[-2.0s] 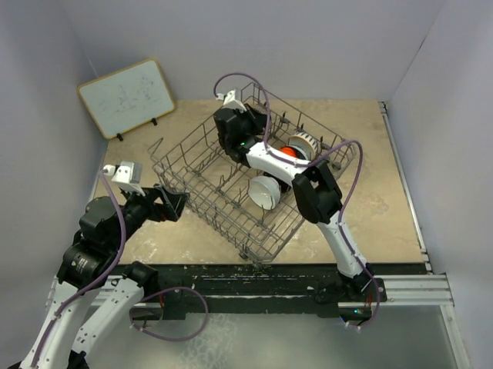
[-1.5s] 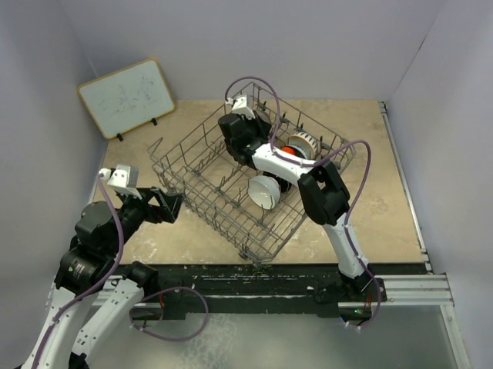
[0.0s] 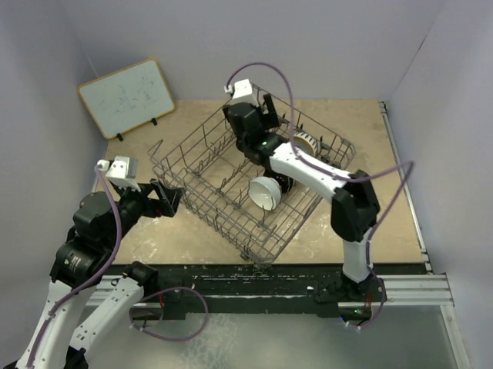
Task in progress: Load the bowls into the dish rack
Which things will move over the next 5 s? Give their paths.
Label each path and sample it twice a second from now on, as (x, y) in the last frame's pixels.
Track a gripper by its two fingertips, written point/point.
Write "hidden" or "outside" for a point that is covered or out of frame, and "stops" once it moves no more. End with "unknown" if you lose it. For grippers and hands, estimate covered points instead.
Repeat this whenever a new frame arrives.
robot's left gripper: (155, 185)/(182, 188) (148, 178)/(177, 182) (147, 181)/(177, 184) (146, 184)/(175, 187) (146, 172)/(177, 175) (161, 163)/(190, 166) (169, 161)/(198, 164) (166, 163)/(195, 167) (163, 165)/(192, 169) stops
robot's right gripper: (247, 115)/(273, 108) (287, 122)/(318, 121) (287, 138)/(317, 136) (278, 138)/(308, 135) (251, 129)/(277, 124) (250, 116)/(272, 112) (245, 125)/(266, 120) (244, 126)/(264, 119) (246, 132)/(266, 121) (252, 121)/(270, 108) (254, 138)/(268, 125)

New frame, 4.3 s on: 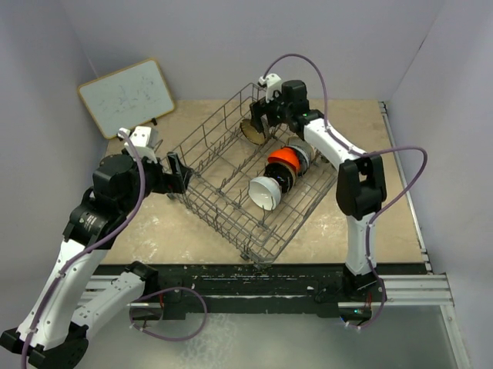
brown patterned bowl: (255, 129) (255, 129) (255, 129) (255, 129) (254, 130) (259, 125) hidden (275, 112) (275, 114) (273, 119) (267, 124)
robot's left gripper: (162, 166)/(191, 170) (163, 166)/(192, 170) (163, 166)/(192, 169) (163, 166)/(192, 169) (162, 166)/(191, 170) (160, 166)/(189, 170) (156, 167)/(185, 172) (151, 168)/(180, 173) (147, 171)/(177, 176) (146, 173)/(176, 179) (146, 175)/(176, 181)
robot's right gripper: (252, 123)/(271, 110) (254, 135)/(268, 122) (253, 136)/(267, 123) (251, 131)/(264, 120) (253, 131)/(263, 123) (267, 119)/(269, 117) (274, 106)/(276, 105) (276, 87)/(277, 86) (282, 106)/(283, 105) (277, 105)/(279, 104) (270, 116)/(271, 114)

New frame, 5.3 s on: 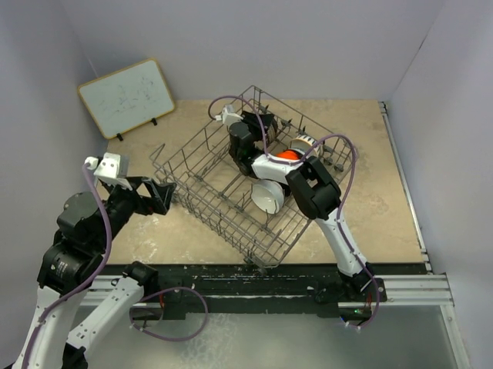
brown patterned bowl: (266, 127) (262, 133) (261, 135) (261, 136) (261, 136) (269, 131) (276, 124) (287, 116) (293, 119) (293, 129) (287, 127)
robot's left gripper: (144, 177)/(174, 183) (141, 179)/(171, 186) (139, 181)/(169, 188) (139, 182)/(169, 188) (142, 182)/(172, 188) (142, 182)/(172, 187) (141, 182)/(171, 187) (138, 184)/(169, 190) (134, 190)/(164, 196) (125, 198)/(156, 205) (122, 200)/(153, 207)
robot's right gripper: (269, 118)/(271, 114) (263, 124)/(269, 111) (248, 121)/(260, 106) (253, 120)/(270, 110) (258, 136)/(273, 128) (273, 126)/(274, 126) (283, 122)/(284, 121) (298, 90)/(298, 90) (295, 112)/(296, 111) (297, 118)/(298, 118) (297, 118)/(297, 118)

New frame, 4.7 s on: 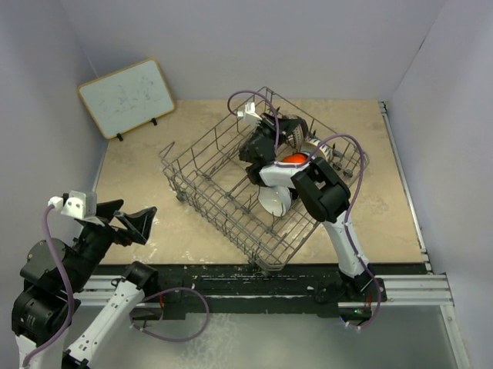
brown patterned bowl: (294, 131) (283, 125) hidden (244, 135) (252, 134) (267, 131) (280, 126) (286, 120) (275, 135) (254, 172) hidden
robot's left gripper: (124, 200)/(154, 207) (121, 200)/(152, 207) (121, 200)/(151, 207) (120, 200)/(151, 206) (116, 201)/(146, 209) (110, 201)/(141, 208) (106, 203)/(136, 210) (103, 203)/(133, 211) (102, 204)/(134, 211) (108, 199)/(138, 204) (151, 199)/(174, 196)
robot's right gripper: (298, 119)/(299, 118) (290, 118)/(290, 118) (277, 128)/(278, 127) (267, 129)/(268, 129) (268, 117)/(269, 116) (287, 112)/(288, 111) (281, 115)/(281, 115) (298, 105)/(298, 105) (282, 120)/(283, 120) (270, 158)/(271, 157) (274, 189)/(275, 188)

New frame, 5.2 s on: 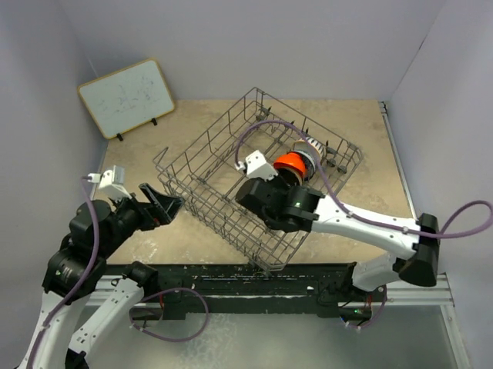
brown patterned bowl: hidden (272, 184) (277, 179) (282, 173) hidden (287, 171) (289, 169) (286, 173) (283, 180) hidden (280, 211)
grey wire dish rack: (258, 178) (258, 178) (257, 172) (257, 167) stops
white bowl: hidden (271, 199) (268, 194) (264, 188) (263, 187) hidden hidden hidden hidden (263, 187) (263, 187)
robot's left gripper: (161, 204)/(183, 199) (178, 197)/(195, 189) (181, 178)/(197, 170) (154, 145)/(169, 135) (149, 127)/(170, 119) (147, 149)/(170, 146) (146, 164)/(169, 164) (147, 172)/(170, 173) stops
robot's right gripper: (281, 183)/(282, 182) (291, 172)/(292, 171) (303, 165)/(304, 164) (305, 158)/(306, 158) (308, 156)/(309, 156) (303, 154)/(303, 154) (297, 156)/(297, 156) (292, 158)/(293, 158) (286, 166)/(292, 154) (282, 169)/(296, 153) (264, 167)/(280, 151)

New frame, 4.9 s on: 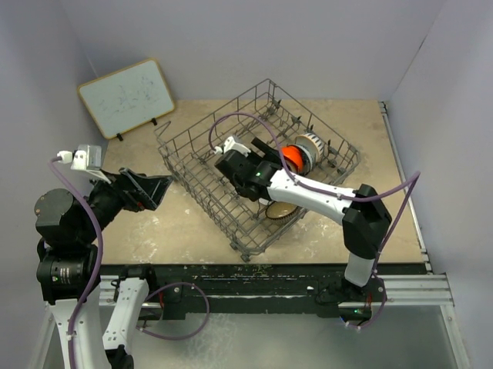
brown patterned bowl: (280, 211) (280, 211) (280, 211) (280, 211) (281, 211) (284, 202) (287, 168) hidden (285, 165) (281, 141) (276, 116)
robot's left gripper: (146, 174)/(170, 176) (147, 174)/(171, 176) (150, 175)/(173, 178) (155, 182)/(178, 188) (154, 189)/(178, 198) (150, 191)/(174, 199) (150, 189)/(174, 197) (150, 189)/(174, 196) (148, 191)/(172, 198) (146, 192)/(171, 199) (135, 191)/(161, 197)
robot's right gripper: (265, 168)/(280, 151) (258, 159)/(283, 143) (276, 182)/(297, 175) (281, 200)/(299, 197) (292, 207)/(301, 206) (302, 195)/(302, 195) (303, 159)/(304, 159) (299, 146)/(300, 146) (292, 157)/(293, 157) (296, 139)/(296, 139) (300, 81)/(301, 81)

